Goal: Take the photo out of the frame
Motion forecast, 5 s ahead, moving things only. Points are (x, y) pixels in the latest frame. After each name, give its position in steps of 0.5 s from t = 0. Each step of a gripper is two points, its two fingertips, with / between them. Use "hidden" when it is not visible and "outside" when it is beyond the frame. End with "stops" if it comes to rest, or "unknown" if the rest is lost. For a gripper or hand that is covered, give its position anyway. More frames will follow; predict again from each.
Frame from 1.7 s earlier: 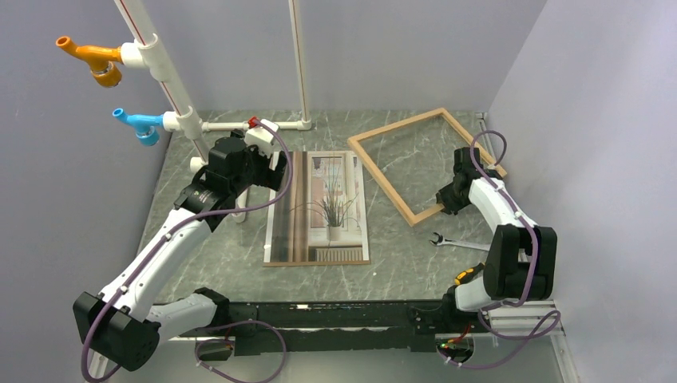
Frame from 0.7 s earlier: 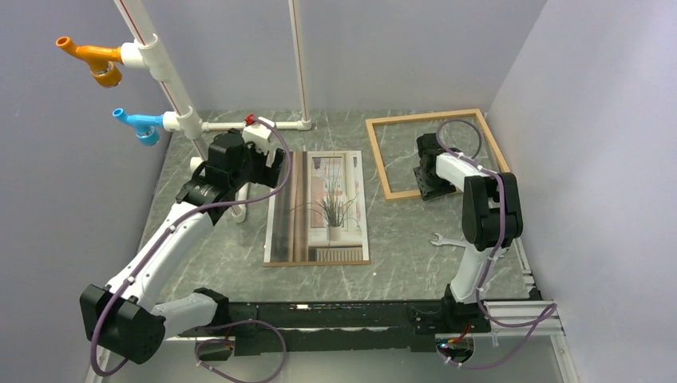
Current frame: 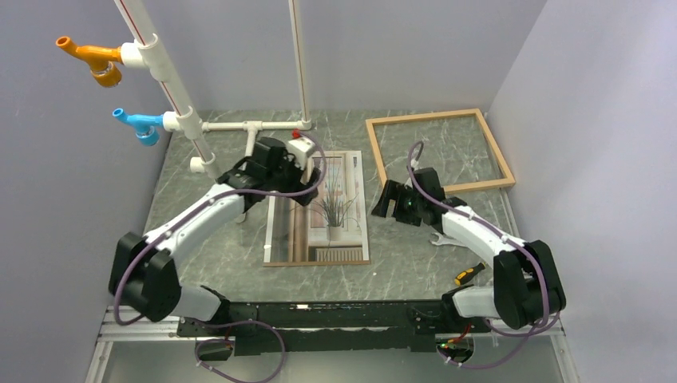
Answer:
robot's left gripper: (295, 178)/(317, 194) (311, 204)/(332, 215) (305, 200)/(328, 208) (300, 205)/(324, 209) (301, 205)/(324, 207) (296, 202)/(320, 204) (295, 203)/(319, 204) (290, 188)/(315, 191) (289, 187)/(314, 190) (283, 190)/(309, 193) (266, 189)/(293, 193)
robot's right gripper: (373, 212)/(396, 218) (362, 232)/(379, 234) (357, 229)/(372, 233) (354, 227)/(368, 231) (353, 224)/(367, 228) (350, 206)/(366, 211) (347, 203)/(363, 208) (345, 200)/(360, 206) (345, 202)/(359, 208) (348, 194)/(362, 200) (349, 205)/(362, 211)

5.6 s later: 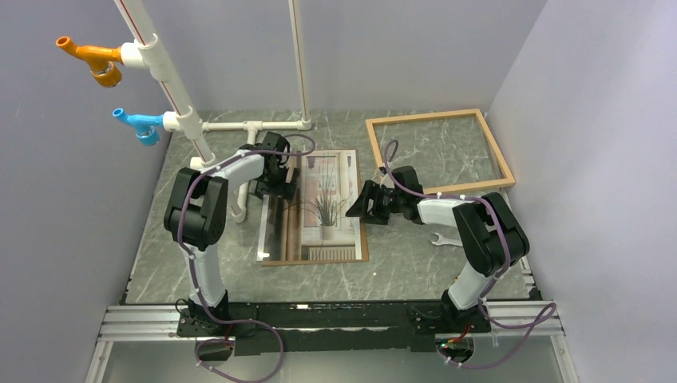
robot's left gripper: (264, 199)/(290, 203) (264, 200)/(290, 203) (271, 201)/(296, 203) (280, 188)/(305, 190) (290, 206)/(315, 210) (289, 232)/(315, 232) (288, 236)/(313, 234) (286, 236)/(312, 234) (289, 227)/(315, 226) (288, 241)/(314, 238) (290, 239)/(316, 236)
robot's right gripper: (346, 214)/(359, 220) (344, 215)/(359, 220) (344, 216)/(362, 219) (348, 215)/(371, 216) (356, 220)/(380, 220) (355, 234)/(376, 236) stops

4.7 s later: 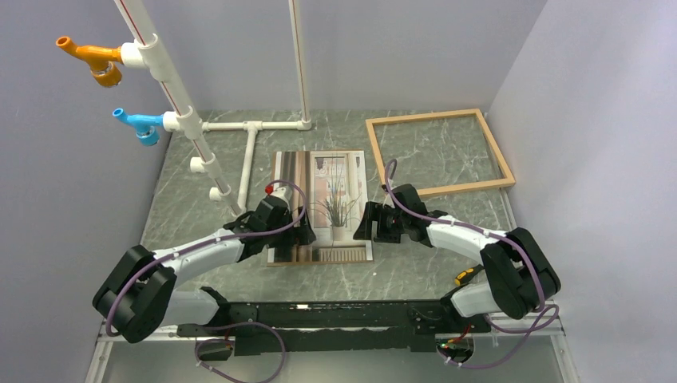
robot's left gripper: (289, 240)/(314, 237) (290, 239)/(316, 236) (291, 239)/(316, 236) (291, 239)/(316, 236) (297, 236)/(323, 237) (303, 232)/(330, 234) (295, 242)/(323, 242) stops
robot's right gripper: (355, 236)/(374, 239) (351, 233)/(368, 236) (354, 234)/(373, 237) (350, 228)/(367, 231) (357, 230)/(376, 232) (357, 221)/(371, 225) (355, 218)/(366, 221) (359, 225)/(371, 227) (360, 227)/(369, 229) (359, 230)/(367, 232) (356, 228)/(363, 230)

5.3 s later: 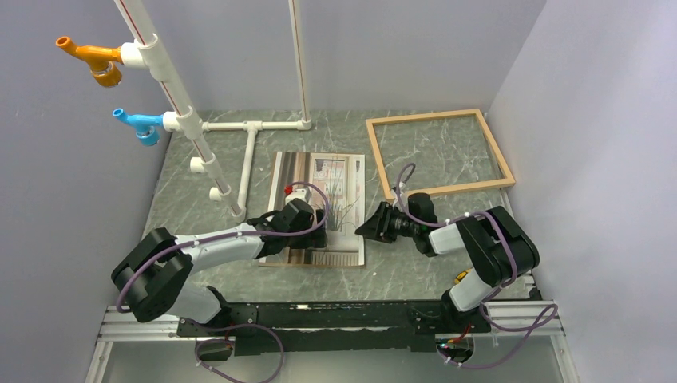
robot's left gripper: (299, 240)/(326, 239) (300, 242)/(327, 242) (300, 231)/(327, 233) (298, 227)/(326, 229) (295, 225)/(323, 227) (289, 238)/(317, 238) stops
robot's right gripper: (355, 232)/(361, 235) (360, 239)/(360, 239) (360, 229)/(360, 229) (362, 216)/(362, 216) (364, 216)/(364, 216) (364, 232)/(364, 232) (364, 238)/(365, 239) (368, 238)/(369, 239) (367, 235)/(368, 237) stops

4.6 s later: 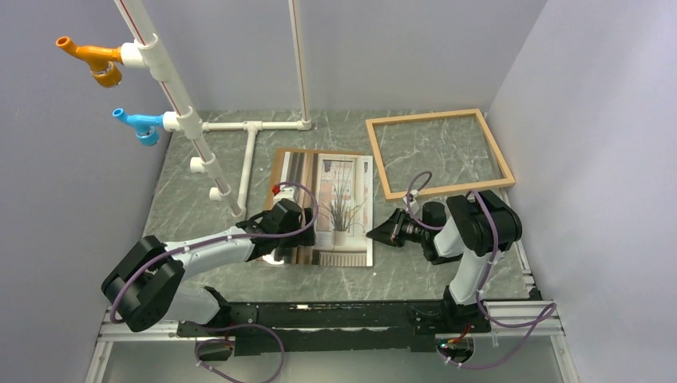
photo of a potted plant: (323, 211) (325, 210) (343, 198) (375, 171) (355, 151) (303, 135) (316, 196) (319, 210) stops
robot's left gripper: (287, 238)/(314, 236) (283, 240)/(311, 239) (279, 243)/(307, 242) (283, 238)/(311, 237) (279, 232)/(307, 231) (254, 216)/(282, 214) (250, 222)/(278, 221) (256, 227)/(284, 225) (255, 227)/(281, 226) (239, 223)/(263, 228) (240, 224)/(262, 237)
robot's right gripper: (366, 234)/(367, 234) (369, 229)/(369, 229) (380, 210)/(380, 210) (392, 187)/(392, 187) (366, 172)/(366, 172) (343, 160)/(343, 160) (364, 224)/(364, 225) (363, 225)/(364, 225) (372, 222)/(384, 226) (397, 200)/(423, 203) (417, 209)/(440, 208)

